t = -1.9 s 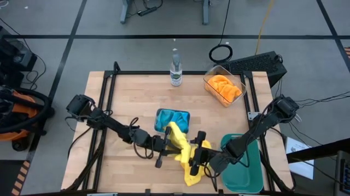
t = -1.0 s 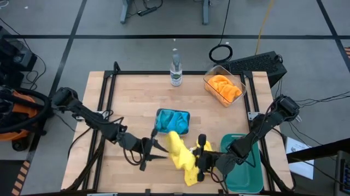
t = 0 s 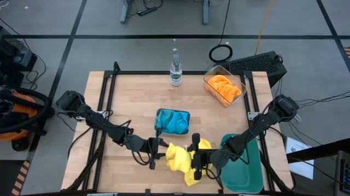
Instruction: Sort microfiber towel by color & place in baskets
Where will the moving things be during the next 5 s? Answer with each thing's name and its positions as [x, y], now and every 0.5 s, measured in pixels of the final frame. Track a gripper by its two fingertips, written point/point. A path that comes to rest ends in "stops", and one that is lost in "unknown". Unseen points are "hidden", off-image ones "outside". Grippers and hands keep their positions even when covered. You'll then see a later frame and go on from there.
yellow microfiber towel: [178, 158] [179, 160] [180, 162] [192, 164] [223, 161] [237, 148] [235, 153] [235, 154] stops
robot's left gripper: [175, 149]/[174, 154] [175, 151]/[174, 156] [174, 155]/[172, 160] [172, 156]/[171, 161] [172, 156]/[170, 161] [170, 160]/[168, 165] [170, 159]/[168, 165] [170, 159]/[168, 165] [173, 161]/[171, 166] stops
robot's right gripper: [177, 158]/[177, 152] [175, 159]/[175, 146] [174, 157]/[174, 154] [188, 163]/[188, 163] [223, 161]/[223, 161] [242, 148]/[243, 147] [239, 152]/[241, 150] [237, 162]/[243, 156] [217, 166]/[220, 159] [200, 169]/[205, 160] [199, 162]/[204, 151]

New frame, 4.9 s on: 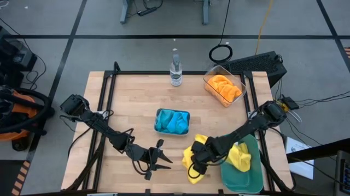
yellow microfiber towel: [197, 158] [197, 157] [194, 164] [189, 162] [184, 160] [179, 157] [180, 161] [180, 165] [179, 167] [185, 167] [215, 169]
robot's left gripper: [172, 163]/[170, 168] [172, 163]/[170, 168] [172, 163]/[170, 168] [172, 168]/[169, 174] [168, 161]/[166, 175] [177, 153]/[175, 168] [177, 162]/[176, 165] [175, 165]/[175, 165] [176, 163]/[176, 164] [176, 163]/[176, 164] [177, 156]/[175, 166]
robot's right gripper: [199, 164]/[204, 153] [200, 162]/[204, 153] [197, 164]/[197, 164] [190, 170]/[190, 170] [187, 164]/[187, 163] [183, 160]/[183, 159] [181, 162]/[181, 162] [186, 179]/[186, 169] [183, 176]/[184, 163] [181, 169]/[181, 168] [226, 173]/[226, 173]

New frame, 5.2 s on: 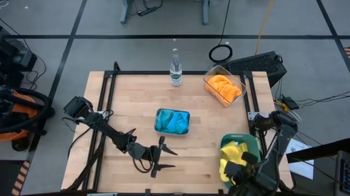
yellow microfiber towel: [231, 170] [234, 170] [236, 173] [237, 174] [238, 174] stops
robot's left gripper: [177, 155]/[175, 166] [177, 156]/[174, 167] [176, 157]/[174, 168] [176, 157]/[174, 168] [177, 155]/[174, 166] [169, 143]/[166, 153] [170, 132]/[170, 133] [168, 120]/[168, 120] [163, 115]/[163, 115] [152, 113]/[152, 113] [147, 114]/[147, 114]
robot's right gripper: [237, 174]/[237, 173] [240, 174]/[241, 172] [244, 180]/[247, 175] [245, 174]/[245, 174] [241, 169]/[241, 169] [215, 148]/[215, 148] [197, 130]/[197, 130] [196, 119]/[196, 119] [199, 116]/[199, 116] [204, 114]/[204, 114] [206, 118]/[206, 118]

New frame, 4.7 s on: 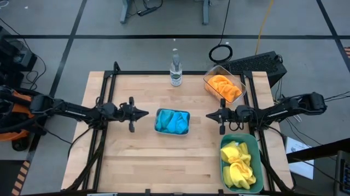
robot's left gripper: [149, 113]/[149, 113] [147, 115]/[147, 115] [143, 114]/[143, 114] [142, 115]/[142, 115] [142, 115]/[142, 115] [140, 116]/[140, 116] [138, 113]/[138, 113] stops
robot's right gripper: [205, 116]/[205, 116] [207, 119]/[207, 119] [212, 119]/[212, 119] [218, 118]/[218, 118] stops

